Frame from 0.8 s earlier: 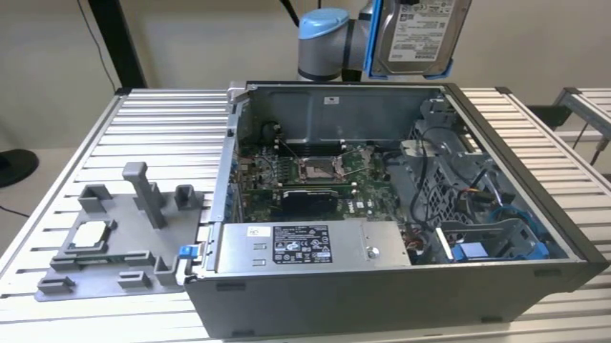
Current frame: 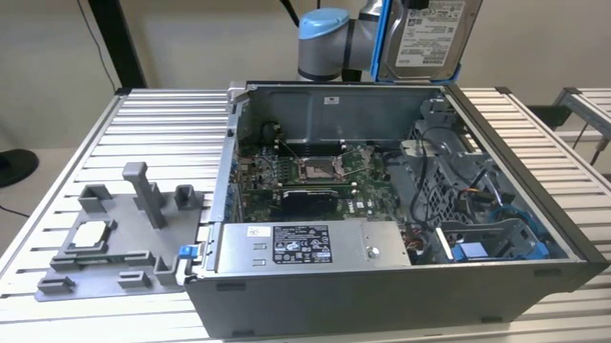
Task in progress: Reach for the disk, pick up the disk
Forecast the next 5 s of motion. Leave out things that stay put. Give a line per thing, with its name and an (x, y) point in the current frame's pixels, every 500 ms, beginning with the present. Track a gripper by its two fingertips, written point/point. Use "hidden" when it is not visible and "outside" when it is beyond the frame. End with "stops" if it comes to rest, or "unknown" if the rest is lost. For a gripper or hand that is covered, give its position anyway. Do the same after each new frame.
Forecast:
hard disk in blue caddy: (428, 25) (434, 27) (440, 30) (450, 32) (456, 35) (464, 36) (472, 38) (481, 40) (491, 42) (501, 44) (511, 46)
robot gripper: (417, 8)/(413, 0) (423, 10)/(419, 2) (429, 12)/(425, 5) (438, 16)/(434, 9) (445, 18)/(440, 10) (452, 20)/(448, 12) (460, 23)/(456, 15) (469, 25)/(464, 18) (478, 28)/(473, 20) (489, 31)/(483, 23) (500, 34)/(493, 25)

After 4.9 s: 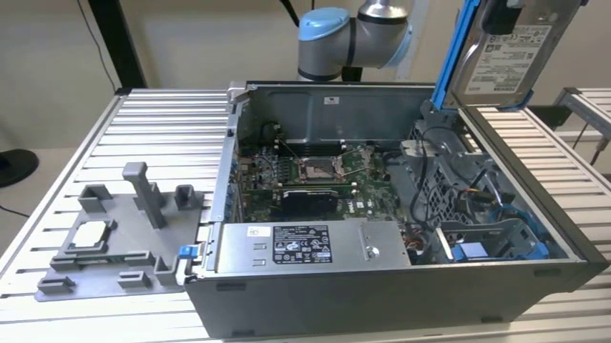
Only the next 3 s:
hard disk in blue caddy: (509, 46) (519, 48) (530, 50) (542, 52) (551, 55) (559, 61) (571, 78)
robot gripper: (497, 33)/(491, 25) (509, 36)/(502, 27) (521, 39)/(513, 30) (533, 41)/(525, 32) (543, 44)/(534, 36) (551, 51)/(542, 43) (566, 69)/(557, 60)

